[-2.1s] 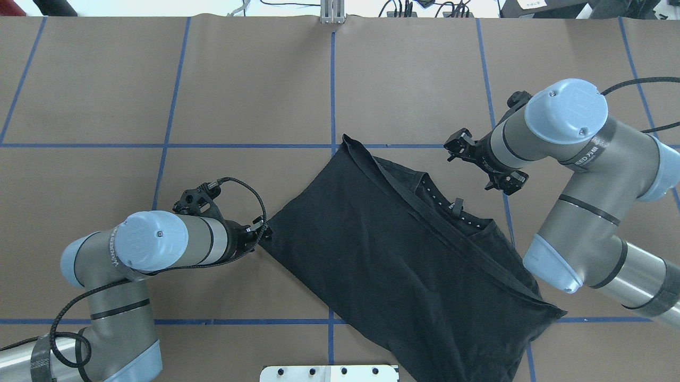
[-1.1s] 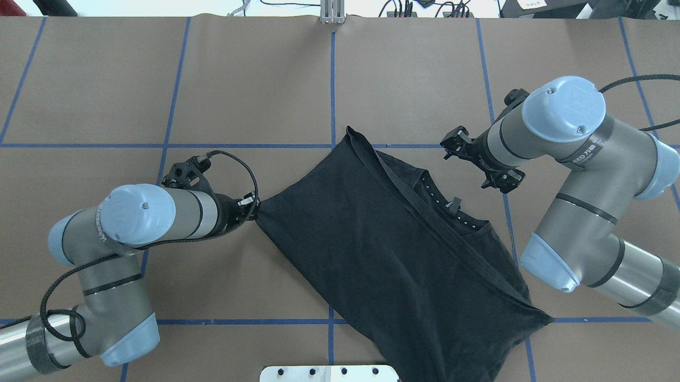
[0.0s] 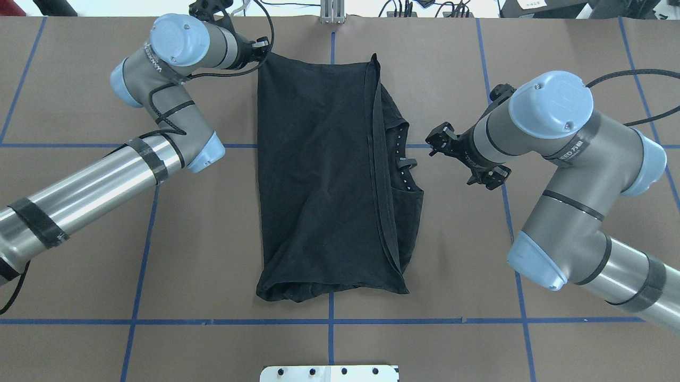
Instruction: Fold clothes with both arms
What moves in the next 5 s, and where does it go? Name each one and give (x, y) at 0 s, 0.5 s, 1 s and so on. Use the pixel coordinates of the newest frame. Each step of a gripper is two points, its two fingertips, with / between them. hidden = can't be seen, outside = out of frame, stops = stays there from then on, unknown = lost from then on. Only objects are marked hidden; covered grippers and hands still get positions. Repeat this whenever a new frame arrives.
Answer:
robot's left gripper: (259, 58)/(260, 58) (250, 60)/(272, 53) (230, 80)/(251, 73) (219, 87)/(240, 80) stops
robot's right gripper: (434, 154)/(468, 180) (404, 164)/(440, 188) (382, 223)/(407, 231) (391, 254)/(399, 252) (385, 257)/(398, 253) (386, 261)/(395, 257) (393, 256)/(393, 256) (412, 254)/(412, 253) (411, 266)/(411, 266) (401, 254)/(419, 251) (397, 245)/(422, 250)

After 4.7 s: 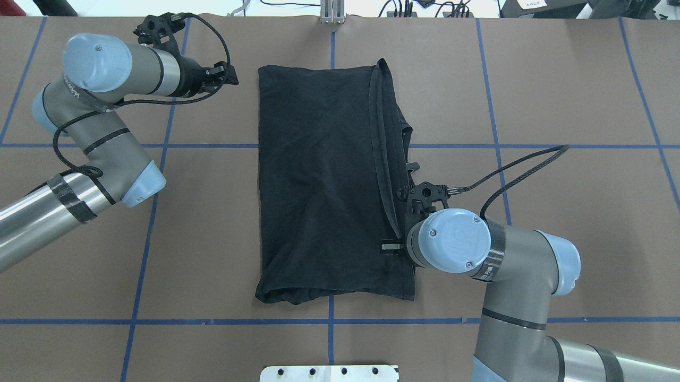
robot's left gripper: (215, 88)/(236, 81) (215, 88)/(236, 81) (214, 89)/(236, 81) (214, 89)/(236, 81) (215, 89)/(236, 81) (216, 88)/(237, 80) (215, 89)/(236, 80) (224, 147)/(242, 130) (245, 239)/(263, 221) (260, 288)/(274, 272) (263, 300)/(275, 287)
robot's right gripper: (397, 249)/(422, 248) (397, 244)/(422, 252) (392, 237)/(414, 248) (393, 237)/(415, 249) (395, 239)/(416, 251) (403, 245)/(407, 247) (403, 244)/(404, 244) (407, 246)/(408, 247) stops

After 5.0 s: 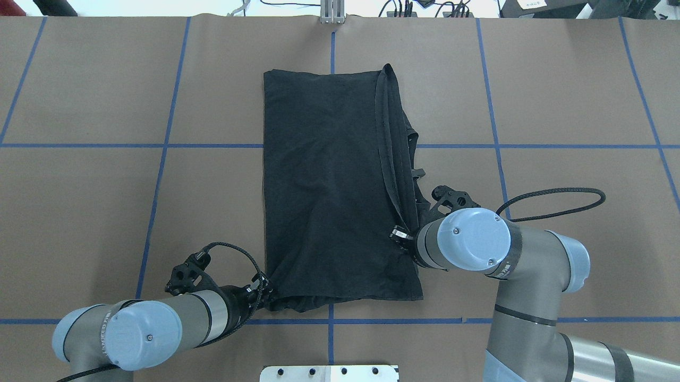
black t-shirt: (340, 189) (340, 189) (340, 188) (339, 171) (338, 155) (337, 138) (339, 130) (340, 124) stops
robot's left gripper: (263, 300)/(275, 287) (271, 299)/(272, 298) (274, 299)/(274, 298) (272, 246)/(272, 245) (265, 164)/(265, 163) (263, 117)/(264, 116) (263, 80)/(263, 80) (252, 61)/(257, 56) (240, 53)/(253, 37) (213, 45)/(226, 31) (199, 48)/(213, 34)
robot's right gripper: (409, 251)/(410, 251) (409, 250)/(410, 251) (406, 249)/(407, 250) (413, 226)/(414, 227) (407, 185)/(408, 186) (398, 138)/(399, 139) (399, 116)/(400, 116) (401, 92)/(409, 97) (387, 63)/(415, 81) (371, 102)/(397, 117) (369, 134)/(371, 135)

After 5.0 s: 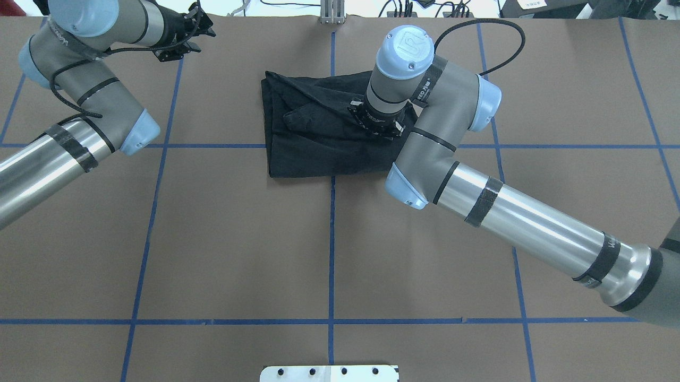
robot's left gripper: (199, 48)/(213, 34) (199, 48)/(213, 34) (199, 49)/(212, 35) (198, 50)/(212, 35) (204, 49)/(218, 34) (227, 69)/(241, 56) (275, 96)/(275, 96) (306, 128)/(306, 128) (316, 126)/(316, 126) (321, 130)/(321, 130) (313, 124)/(313, 124)
robot's right gripper: (369, 134)/(371, 135) (372, 143)/(372, 143) (373, 115)/(373, 115) (368, 76)/(368, 76) (372, 52)/(372, 52) (397, 65)/(397, 65) (450, 64)/(450, 64) (490, 66)/(501, 71) (487, 61)/(523, 76) stops

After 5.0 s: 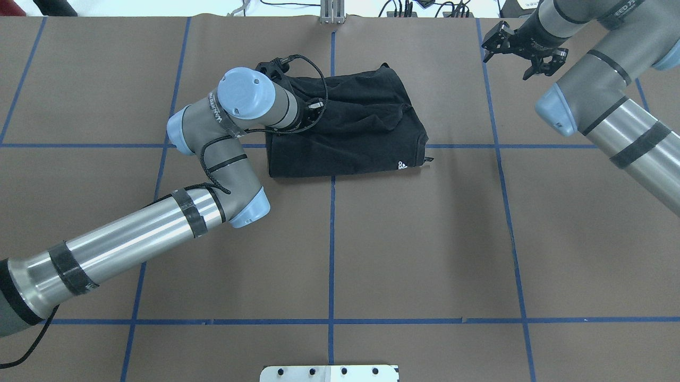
robot's left gripper: (312, 123)/(312, 123) (288, 74)/(288, 74) (256, 39)/(256, 39) (225, 49)/(225, 49) (161, 79)/(161, 79) (73, 116)/(82, 119) outside/(1, 132) outside outside outside outside
robot's right gripper: (487, 61)/(523, 77) (491, 67)/(527, 82) (494, 70)/(530, 85) (519, 62)/(556, 79) (577, 86)/(617, 96) (647, 118)/outside outside stops

